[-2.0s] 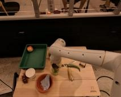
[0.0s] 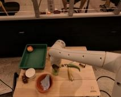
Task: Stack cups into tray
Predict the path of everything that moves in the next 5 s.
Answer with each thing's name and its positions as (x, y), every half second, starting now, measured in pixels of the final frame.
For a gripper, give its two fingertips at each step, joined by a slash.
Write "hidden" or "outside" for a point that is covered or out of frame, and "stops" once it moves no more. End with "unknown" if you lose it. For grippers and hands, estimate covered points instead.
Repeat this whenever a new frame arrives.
clear cup with dark contents: (56, 67) (55, 68) (54, 69) (55, 69) (55, 69) (55, 69) (54, 70) (54, 69) (53, 68) (52, 67) (51, 66)
translucent green cup: (55, 71) (55, 71) (55, 71) (55, 71) (55, 71) (55, 71) (55, 71) (54, 70) (53, 69) (52, 68) (52, 67)
robot's right gripper: (55, 67)/(52, 67) (59, 69)/(48, 67) (60, 70)/(47, 67) (60, 70)/(47, 67) (60, 71)/(48, 68) (60, 72)/(48, 69) (58, 73)/(51, 71) (55, 72)/(54, 71) (55, 71)/(54, 71) (55, 69)/(54, 69) (51, 68)/(51, 68)

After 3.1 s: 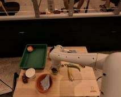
clear cup with dark contents: (54, 70) (54, 69) (53, 68) (52, 67) (51, 66) (50, 65) (49, 64) (48, 62) (47, 61) (46, 60) (46, 59)
translucent green cup: (55, 71) (54, 70) (53, 69) (52, 68) (51, 67) (50, 66) (50, 65) (49, 64) (48, 63) (47, 61) (46, 60)
robot's right gripper: (57, 72)/(52, 71) (55, 72)/(54, 71) (55, 71)/(54, 71) (54, 69)/(53, 69) (51, 68)/(50, 67) (49, 67)/(48, 67) (47, 65)/(46, 65) (47, 64)/(46, 64) (47, 63)/(46, 63) (46, 62)/(45, 62) (45, 61)/(44, 61)

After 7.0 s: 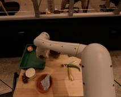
clear cup with dark contents: (42, 56) (42, 56) (41, 56) (40, 56) (39, 55) (38, 55) (37, 55) (36, 56) (36, 56) (34, 56) (35, 58)
translucent green cup: (43, 58) (42, 58) (42, 58) (41, 57) (40, 56) (39, 56) (38, 56) (37, 57) (37, 57) (35, 58) (36, 59)
robot's right gripper: (41, 59)/(40, 59) (41, 59)/(40, 59) (40, 59)/(40, 59) (39, 58)/(38, 58) (38, 58)/(37, 58) (36, 57)/(35, 57) (35, 58)/(34, 58) (35, 59)/(34, 59) (37, 59)/(31, 59) (40, 59)/(27, 59) (40, 59)/(27, 59)

